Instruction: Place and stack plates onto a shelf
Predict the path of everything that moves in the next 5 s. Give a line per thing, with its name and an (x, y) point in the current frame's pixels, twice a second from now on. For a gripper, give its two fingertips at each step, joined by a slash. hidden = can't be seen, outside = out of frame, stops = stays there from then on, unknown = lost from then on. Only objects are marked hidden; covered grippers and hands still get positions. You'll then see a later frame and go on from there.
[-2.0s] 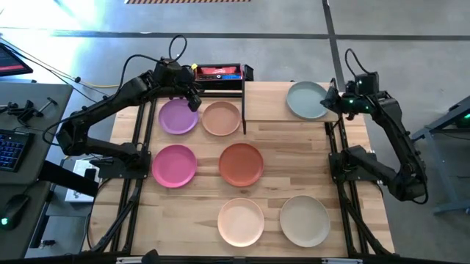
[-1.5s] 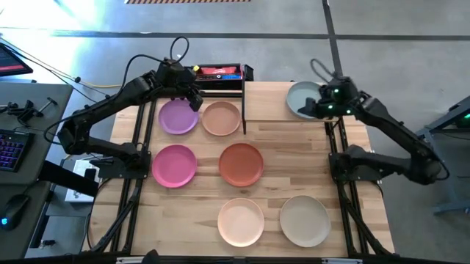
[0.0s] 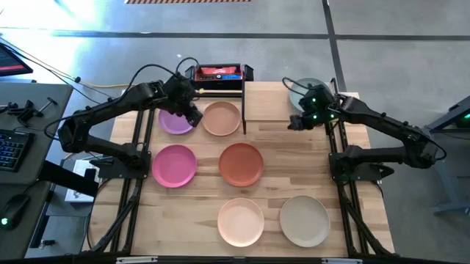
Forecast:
light peach plate: (241, 222) (241, 222) (241, 222) (241, 222) (241, 222) (241, 222) (241, 222) (242, 223) (244, 226) (248, 223) (258, 198)
robot's left gripper: (196, 111)/(200, 114) (194, 129)/(196, 133) (184, 154)/(185, 160) (177, 174)/(178, 180) (177, 180)/(178, 187) (177, 181)/(178, 187) (177, 181)/(178, 187) (178, 180)/(178, 186) (178, 180)/(178, 186) (178, 179)/(179, 185) (180, 176)/(181, 182)
robot's right gripper: (288, 128)/(290, 127) (276, 147)/(278, 146) (260, 176)/(261, 174) (257, 200)/(259, 198) (254, 204)/(257, 201) (254, 206)/(256, 203) (256, 209)/(258, 206) (256, 210)/(258, 207) (257, 211)/(258, 211) (262, 208)/(262, 208) (274, 185)/(274, 185)

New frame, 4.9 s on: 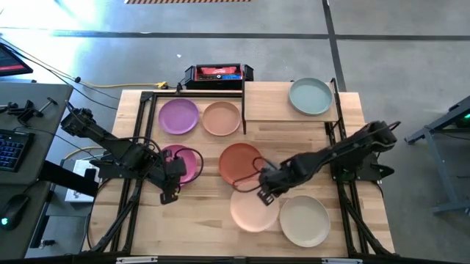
light peach plate: (255, 207) (271, 163) (286, 135) (301, 107) (311, 90) (313, 90) (316, 90) (314, 92) stops
robot's left gripper: (179, 178)/(180, 184) (183, 169)/(185, 175) (189, 140)/(191, 146) (191, 124)/(194, 130) (192, 121)/(195, 126) stops
robot's right gripper: (271, 191)/(271, 191) (292, 152)/(292, 152) (318, 117)/(318, 117) (334, 103)/(334, 103) (330, 97)/(330, 97) (327, 105)/(327, 105) (334, 100)/(334, 100) (333, 103)/(333, 103) (331, 102)/(331, 102) stops

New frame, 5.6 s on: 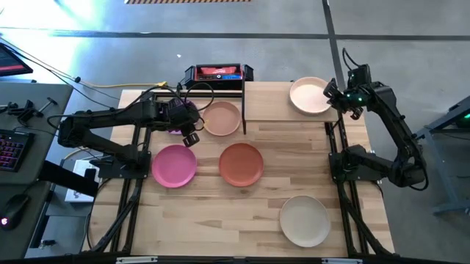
robot's left gripper: (192, 119)/(195, 124) (192, 119)/(195, 124) (192, 119)/(195, 124) (196, 117)/(199, 123) (196, 117)/(198, 123) (194, 114)/(197, 119) (192, 111)/(196, 116) (189, 104)/(192, 109) (190, 102)/(194, 106) (201, 112)/(202, 117) (203, 123)/(203, 128)
robot's right gripper: (327, 102)/(330, 105) (325, 103)/(328, 105) (325, 103)/(328, 106) (324, 104)/(327, 106) (321, 106)/(324, 108) (318, 107)/(321, 108) (292, 101)/(295, 102) (286, 107)/(289, 108) (290, 106)/(293, 107) (276, 110)/(278, 110) (275, 121)/(277, 121)

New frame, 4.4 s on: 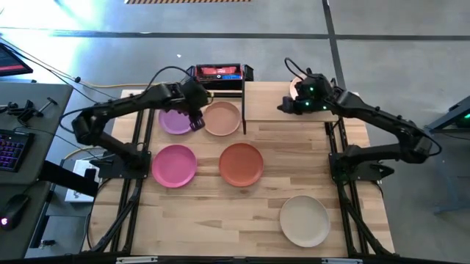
tan plate: (221, 118) (221, 118) (221, 118) (221, 118) (221, 118) (220, 118) (214, 116) (211, 112) (210, 102) (214, 110) (216, 131)
robot's left gripper: (200, 109)/(202, 114) (204, 121)/(204, 126) (205, 128)/(203, 132) (208, 127)/(206, 132) (210, 130)/(208, 134) (209, 129)/(208, 132) (210, 132)/(210, 132) (207, 129)/(207, 129) (202, 119)/(202, 119) (202, 128)/(202, 128) (200, 147)/(200, 147)
robot's right gripper: (277, 108)/(280, 108) (274, 120)/(276, 119) (275, 122)/(278, 122) (275, 122)/(278, 122) (275, 122)/(278, 122) (275, 122)/(278, 122) (275, 122)/(278, 122) (275, 122)/(278, 122) (272, 117)/(273, 116) (263, 120)/(266, 118) (255, 137)/(258, 136)

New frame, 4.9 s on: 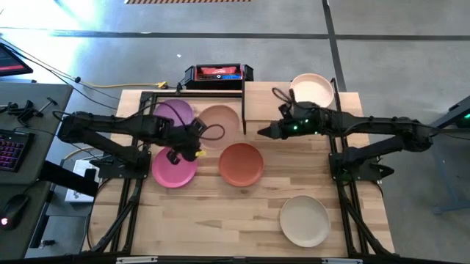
tan plate: (217, 128) (213, 146) (211, 157) (216, 158) (221, 159) (222, 159) (222, 159) (223, 154) (231, 148) (250, 133) (278, 108)
robot's left gripper: (200, 143)/(200, 143) (194, 161)/(194, 161) (192, 168)/(192, 168) (197, 170)/(197, 170) (202, 171)/(202, 171) (204, 170)/(203, 171) (203, 171)/(202, 172) (205, 164)/(202, 170) (203, 147)/(202, 153) (197, 130)/(197, 137) (193, 115)/(194, 122)
robot's right gripper: (258, 132)/(261, 132) (244, 146)/(246, 146) (240, 150)/(243, 150) (237, 157)/(241, 158) (237, 157)/(241, 157) (240, 157)/(241, 157) (240, 156)/(240, 156) (240, 153)/(240, 153) (248, 145)/(248, 145) (268, 133)/(268, 133) (297, 110)/(297, 110)

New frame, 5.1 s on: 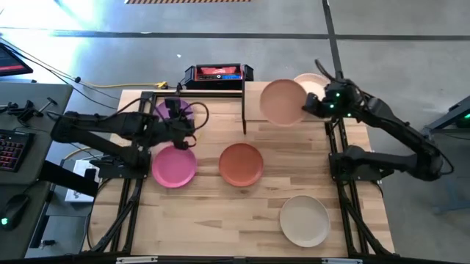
tan plate: (283, 102) (300, 93) (314, 86) (312, 87) (313, 88) (311, 90) stops
robot's left gripper: (192, 112)/(194, 119) (187, 99)/(189, 106) (184, 95)/(187, 101) (183, 93)/(185, 99) (186, 92)/(189, 98) (186, 92)/(189, 98) (187, 92)/(190, 99) (187, 93)/(190, 99) (187, 93)/(190, 99) (186, 95)/(190, 101) (181, 112)/(184, 117)
robot's right gripper: (303, 108)/(303, 108) (319, 101)/(319, 101) (331, 96)/(331, 96) (329, 96)/(329, 96) (330, 96)/(330, 97) (329, 95)/(332, 97) (328, 101)/(331, 104) (323, 101)/(326, 104) (319, 104)/(323, 106) (317, 106)/(320, 108) (304, 123)/(307, 124)

